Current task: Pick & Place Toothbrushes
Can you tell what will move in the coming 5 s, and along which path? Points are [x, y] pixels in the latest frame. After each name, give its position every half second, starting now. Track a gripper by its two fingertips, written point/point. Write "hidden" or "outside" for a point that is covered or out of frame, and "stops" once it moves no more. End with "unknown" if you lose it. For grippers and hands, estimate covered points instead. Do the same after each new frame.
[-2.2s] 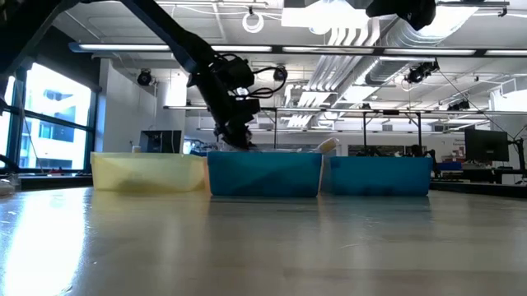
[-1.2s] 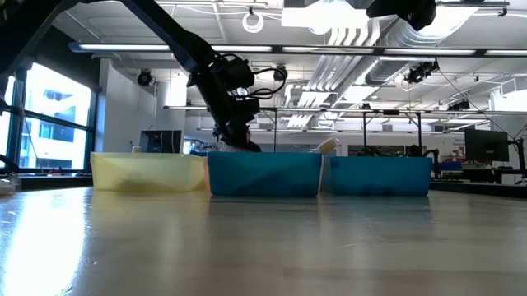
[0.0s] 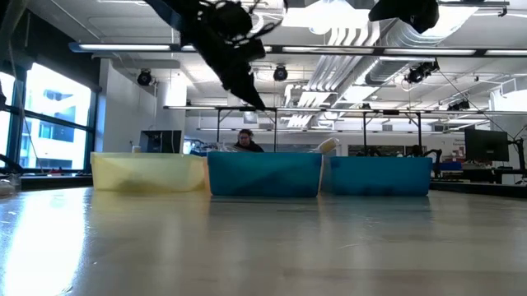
toothbrush in clear wrapper: [5, 187] [5, 187] [5, 187] [5, 187] [5, 187] [5, 187] [5, 187] [5, 187] [16, 191] [25, 198] [26, 199]
robot's left gripper: [264, 112]/[264, 112] [224, 87]/[222, 86] [165, 56]/[162, 52] [118, 72]/[112, 65] [107, 78]/[102, 69] [48, 112]/[48, 111] outside outside outside [87, 162]/[87, 162] [96, 114]/[96, 114]
robot's right gripper: [371, 18]/[371, 19] [371, 19]/[371, 19] [371, 19]/[371, 19] [361, 19]/[361, 19] [342, 36]/[342, 36] [340, 33]/[341, 33] [341, 32]/[341, 33] [341, 31]/[341, 31] [341, 30]/[341, 31] [341, 31]/[341, 31] [344, 27]/[344, 27]

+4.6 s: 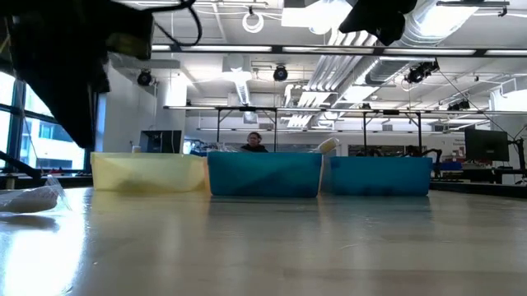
toothbrush in clear wrapper: [26, 199] [26, 199] [26, 199] [26, 199] [26, 199] [14, 200] [30, 193] [54, 184] [97, 163] [209, 88] [262, 13]
robot's left gripper: [89, 151]/[89, 151] [96, 113]/[96, 113] [48, 119]/[22, 114] outside outside outside outside outside [71, 180]/[70, 180] [211, 98]/[210, 98] outside
robot's right gripper: [341, 31]/[341, 31] [344, 26]/[344, 26] [344, 27]/[344, 27] [344, 27]/[344, 27] [345, 27]/[345, 27] [345, 27]/[345, 28] [344, 29]/[344, 29] [345, 27]/[345, 28] [351, 8]/[351, 9] outside outside

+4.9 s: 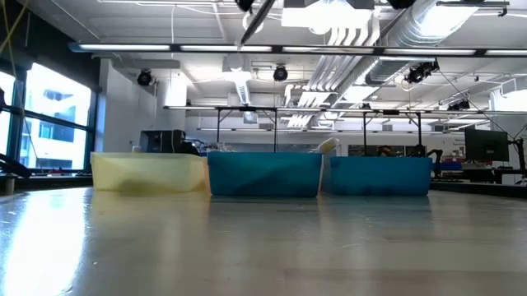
toothbrush in clear wrapper: [261, 15] [264, 6] [263, 4] [263, 4] [262, 4] [263, 4] [292, 20] [340, 57] [351, 98] [361, 138] hidden
robot's left gripper: [274, 3]/[274, 2] outside outside outside outside outside outside stops
robot's right gripper: outside outside outside outside outside outside outside [344, 33]/[344, 33] [359, 87]/[360, 88] [356, 126]/[356, 126] [352, 133]/[360, 135]

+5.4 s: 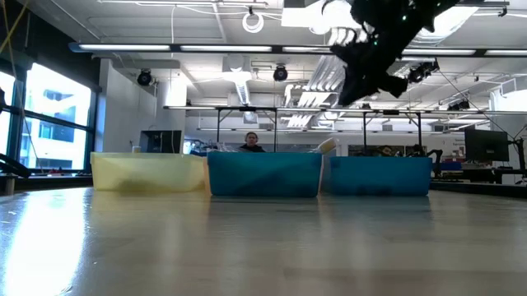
robot's left gripper: outside outside outside outside outside outside outside outside outside [117, 6]/[117, 6] [122, 37]/[122, 37]
robot's right gripper: [343, 107]/[347, 109] [308, 44]/[309, 45] [299, 11]/[299, 11] [299, 9]/[299, 9] [304, 1]/[304, 1] outside outside stops

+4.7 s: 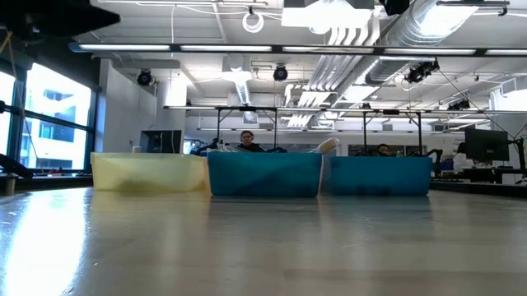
robot's left gripper: [120, 14]/[120, 14] [118, 47]/[118, 47] [118, 79]/[118, 79] stops
robot's right gripper: outside outside outside outside outside outside outside [436, 13]/[436, 13] [436, 39]/[436, 39] [427, 71]/[426, 71] [428, 72]/[427, 72]

